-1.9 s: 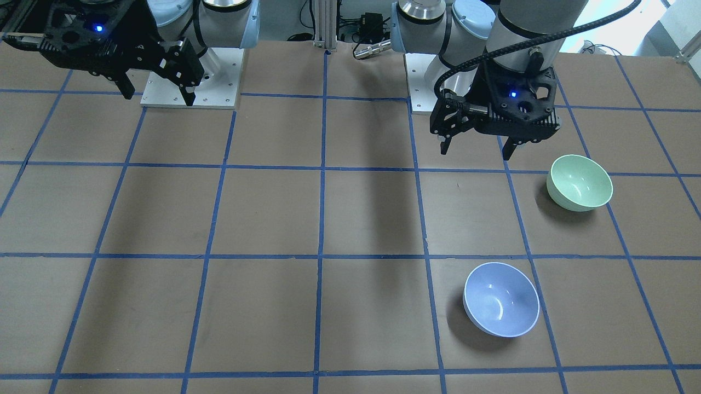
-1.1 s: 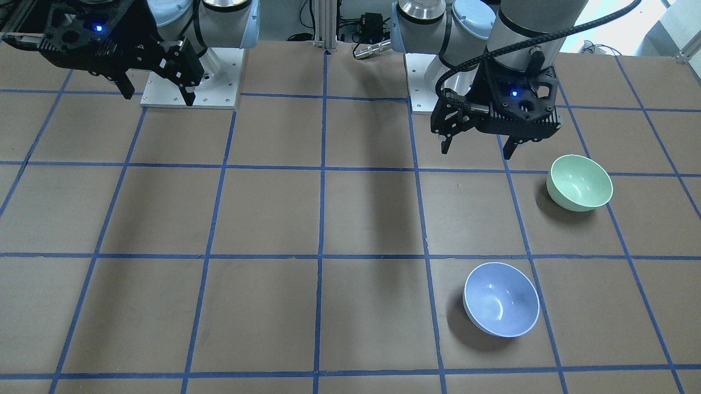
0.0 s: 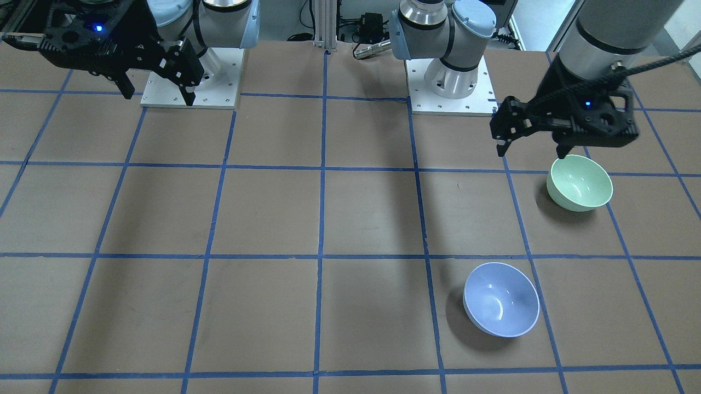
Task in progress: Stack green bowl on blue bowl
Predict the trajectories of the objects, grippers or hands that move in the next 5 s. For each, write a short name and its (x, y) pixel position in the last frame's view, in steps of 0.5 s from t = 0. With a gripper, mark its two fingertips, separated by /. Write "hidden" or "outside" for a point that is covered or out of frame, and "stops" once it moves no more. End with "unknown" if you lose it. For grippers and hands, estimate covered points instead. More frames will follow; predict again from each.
robot's left gripper: (553, 156)/(499, 154) (626, 161)/(577, 160) (658, 161)/(615, 156) (656, 174)/(617, 167) (649, 181)/(614, 174) (625, 191)/(593, 184) (610, 191)/(580, 184) (607, 189)/(578, 183) (605, 190)/(577, 184) (599, 191)/(578, 187) (588, 191)/(585, 190)

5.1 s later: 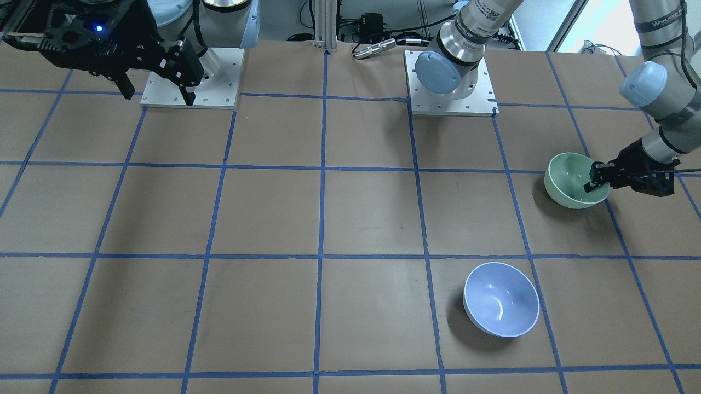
green bowl: (577, 181) (576, 180) (576, 180) (577, 180) (583, 183) (566, 205) (549, 228) (534, 251) (533, 271) (529, 284) (522, 291)
robot's left gripper: (588, 191)/(585, 190) (588, 190)/(585, 189) (588, 189)/(585, 188) (589, 189)/(586, 188) (597, 193)/(594, 192) (590, 209)/(587, 208) (571, 229)/(568, 228) (550, 260)/(546, 259) (548, 282)/(545, 282) (547, 289)/(544, 289) (542, 294)/(538, 294)

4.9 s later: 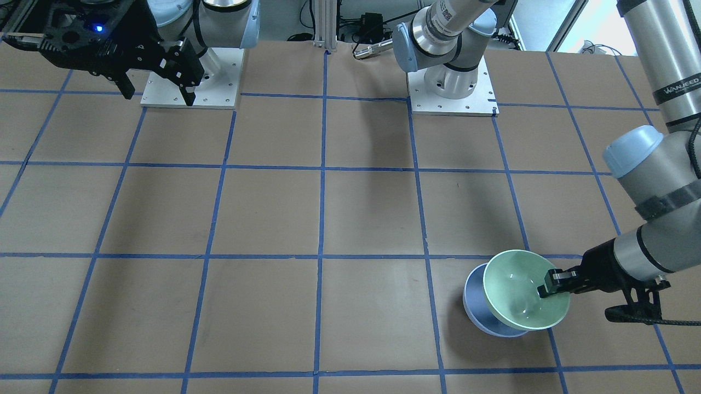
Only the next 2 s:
green bowl: (526, 290) (512, 295) (506, 297) stops
robot's left gripper: (543, 293)/(540, 293) (540, 294)/(537, 294) (555, 291)/(529, 291) (572, 276)/(528, 273) (546, 229)/(493, 222)

